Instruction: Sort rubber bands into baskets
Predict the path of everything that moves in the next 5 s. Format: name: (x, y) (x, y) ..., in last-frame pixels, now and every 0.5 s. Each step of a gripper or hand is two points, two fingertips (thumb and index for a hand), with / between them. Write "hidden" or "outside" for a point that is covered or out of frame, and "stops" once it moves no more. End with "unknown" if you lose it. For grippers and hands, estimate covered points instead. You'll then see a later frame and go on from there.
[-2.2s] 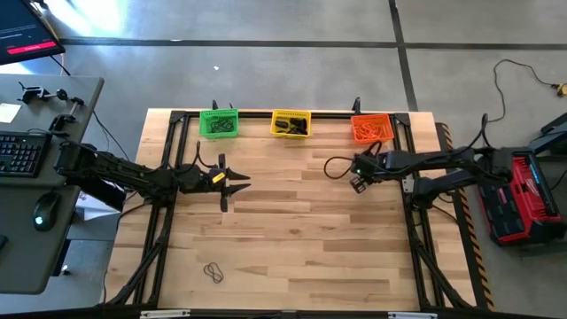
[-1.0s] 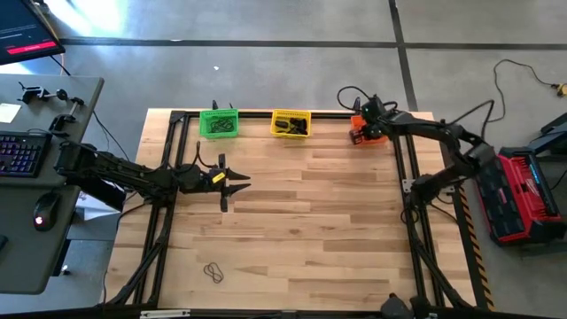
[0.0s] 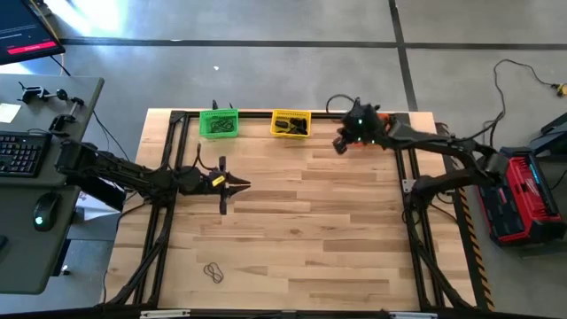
black rubber band: (214, 273) (214, 273) (214, 273) (214, 273) (214, 273) hidden (222, 254) (239, 218) (246, 189) (241, 156) (229, 130)
robot's left gripper: (251, 184)/(251, 186) (249, 203)/(249, 203) (229, 236)/(228, 239) (219, 259)/(216, 265) (211, 267)/(208, 273) (213, 266)/(212, 266) (227, 249)/(227, 249) (238, 213)/(238, 213) (241, 188)/(241, 188) (236, 159)/(237, 159) (222, 133)/(222, 133)
robot's right gripper: (339, 131)/(339, 130) (315, 163)/(315, 163) (314, 178)/(314, 178) stops

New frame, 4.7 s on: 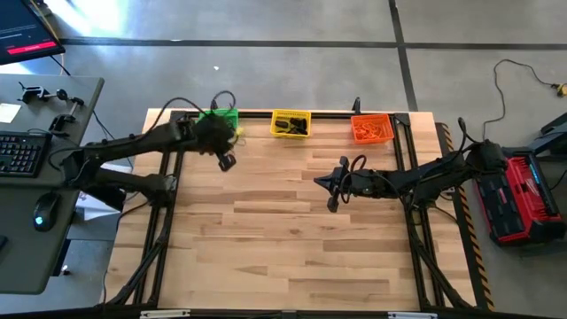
black rubber band: (237, 142) (223, 121) (220, 121) hidden hidden hidden hidden (219, 125) stops
robot's left gripper: (232, 147)/(232, 147) (219, 130)/(219, 130) (212, 124)/(212, 124) (216, 126)/(216, 126) (218, 126)/(218, 127) (222, 127)/(225, 130) (238, 125)/(241, 130) (246, 141)/(248, 146) (244, 145)/(244, 145) (238, 141)/(238, 141) (242, 139)/(242, 139)
robot's right gripper: (314, 181)/(314, 181) (314, 181)/(314, 181) (314, 181)/(314, 181) (314, 180)/(314, 180) (314, 180)/(314, 180) (314, 180)/(314, 180) (314, 180)/(314, 180) (313, 180)/(313, 180) (311, 175)/(311, 175) (316, 167)/(316, 167) (334, 157)/(334, 157)

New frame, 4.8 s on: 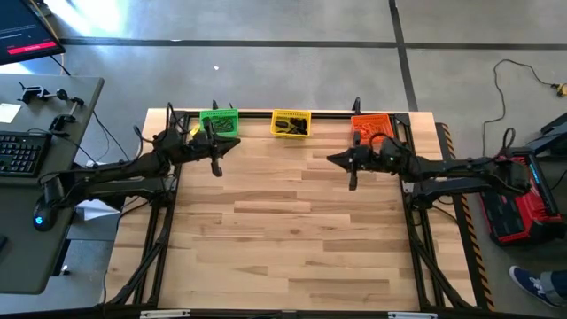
human hand: outside outside outside outside outside outside outside outside outside (31, 284)/(27, 270) (43, 235)/(33, 210)
robot's left gripper: (240, 140)/(240, 140) (243, 138)/(243, 138) (245, 140)/(245, 140) (230, 147)/(230, 147) (218, 144)/(218, 144) (212, 142)/(212, 142) (213, 145)/(213, 145) stops
robot's right gripper: (326, 158)/(326, 158) (345, 158)/(345, 158) (351, 160)/(351, 160) (357, 161)/(357, 161) (360, 159)/(360, 159) (360, 157)/(360, 157) (362, 159)/(362, 159) (361, 152)/(361, 152) stops

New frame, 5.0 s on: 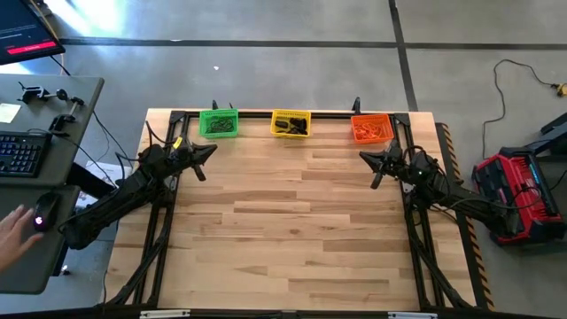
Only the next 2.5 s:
human hand: (43, 235)/(33, 210) (50, 226)/(42, 204) (58, 218)/(51, 197) stops

